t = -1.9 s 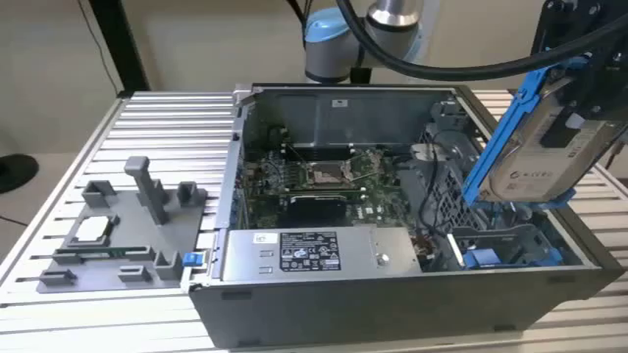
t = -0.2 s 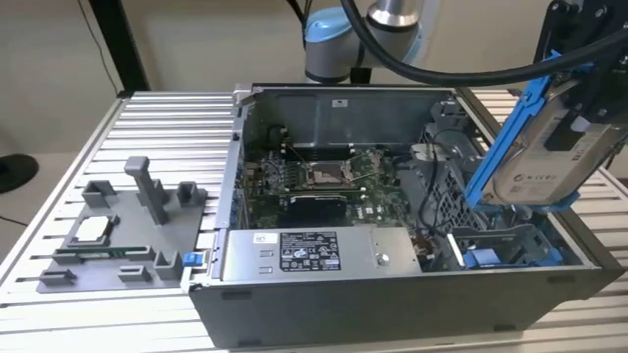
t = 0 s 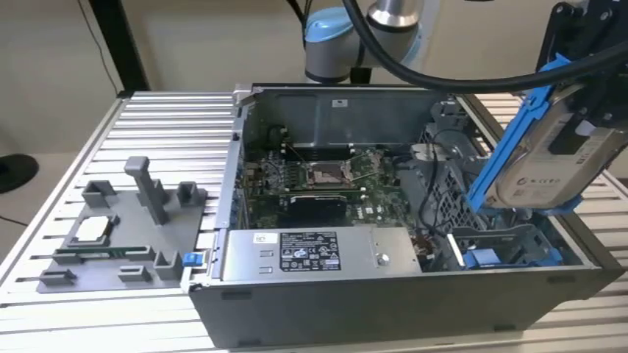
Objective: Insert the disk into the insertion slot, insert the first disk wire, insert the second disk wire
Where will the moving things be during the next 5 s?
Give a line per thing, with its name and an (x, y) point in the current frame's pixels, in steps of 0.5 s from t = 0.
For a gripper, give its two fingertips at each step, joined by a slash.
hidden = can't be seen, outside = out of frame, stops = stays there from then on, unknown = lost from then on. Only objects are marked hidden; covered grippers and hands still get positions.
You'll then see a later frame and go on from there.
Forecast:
hard disk in blue caddy: (554, 139) (552, 151) (548, 160) (543, 167) (539, 173) (538, 177) (536, 180) (535, 182) (533, 184) (531, 187) (529, 190)
gripper: (550, 140)/(550, 140) (550, 151)/(550, 151) (546, 159)/(546, 159) (542, 167)/(542, 167) (540, 173)/(540, 173) (540, 175)/(540, 175) (538, 178)/(538, 178) (536, 180)/(536, 180) (534, 182)/(534, 182) (532, 185)/(532, 185) (529, 188)/(529, 188)

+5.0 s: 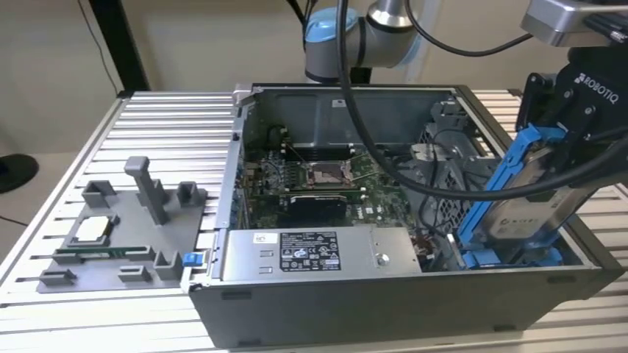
hard disk in blue caddy: (529, 190) (525, 196) (522, 200) (520, 203) (518, 205) (517, 207) (509, 222) (490, 261) (486, 269) stops
gripper: (529, 188)/(529, 188) (524, 193)/(524, 193) (521, 197)/(521, 197) (518, 200)/(518, 200) (515, 203)/(515, 203) (515, 204)/(515, 204) (503, 173)/(541, 225) (501, 169)/(544, 228) (500, 170)/(544, 229) (498, 167)/(541, 225) (500, 163)/(542, 219)

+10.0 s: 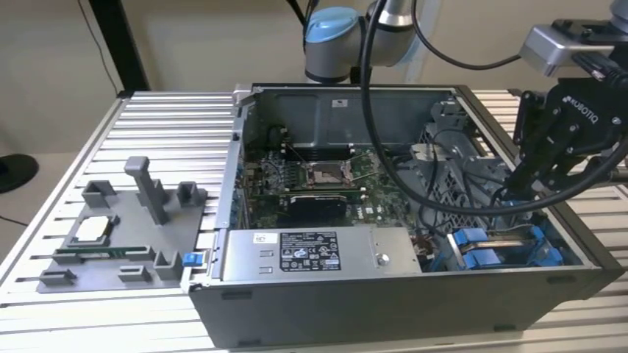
gripper: (506, 157)/(546, 214) (505, 158)/(546, 214) (505, 158)/(545, 215) (517, 192)/(517, 192) (517, 192)/(517, 192) (517, 192)/(517, 192) (505, 158)/(545, 215) (506, 159)/(546, 216) (508, 161)/(549, 220) stops

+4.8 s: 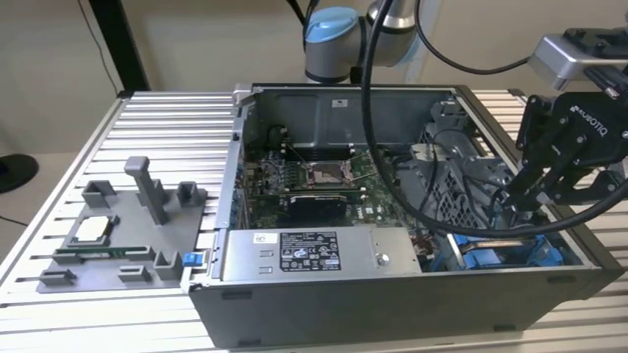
gripper: (509, 163)/(550, 224) (506, 163)/(545, 225) (503, 159)/(538, 221) (501, 157)/(536, 220) (501, 157)/(536, 220) (510, 193)/(510, 193) (510, 193)/(510, 193) (510, 193)/(510, 193) (510, 196)/(510, 196) (512, 199)/(512, 199) (514, 203)/(514, 203)

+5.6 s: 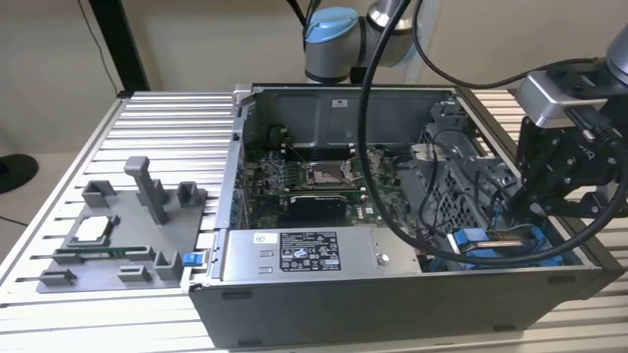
gripper: (518, 209)/(518, 209) (521, 215)/(521, 215) (521, 218)/(521, 218) stops

